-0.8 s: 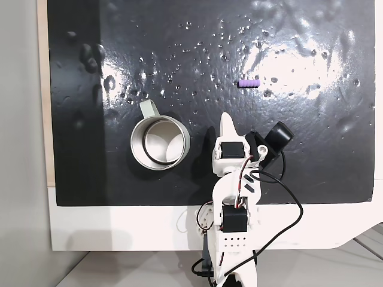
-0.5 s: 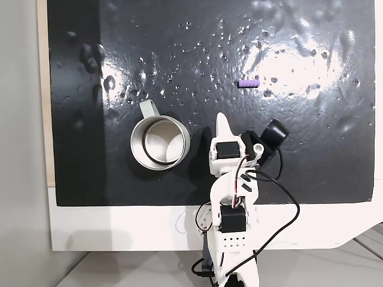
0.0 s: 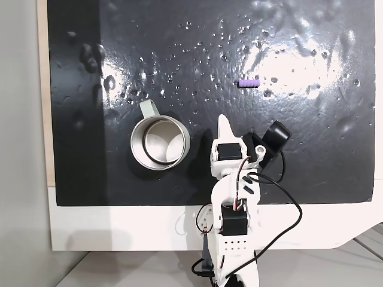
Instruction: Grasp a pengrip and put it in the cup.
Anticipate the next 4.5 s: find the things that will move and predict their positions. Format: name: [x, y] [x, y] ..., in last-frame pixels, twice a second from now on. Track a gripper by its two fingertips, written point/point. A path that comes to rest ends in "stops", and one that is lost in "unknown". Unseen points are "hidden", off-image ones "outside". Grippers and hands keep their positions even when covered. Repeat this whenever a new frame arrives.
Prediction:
gripper: [227, 117]/[227, 117] [252, 106]/[252, 106] [266, 92]/[271, 73] [261, 93]/[264, 74] [262, 87]/[264, 70] [251, 90]/[251, 74] [250, 90]/[250, 88] [251, 91]/[251, 90] [249, 81]/[249, 80] [179, 118]/[179, 117]

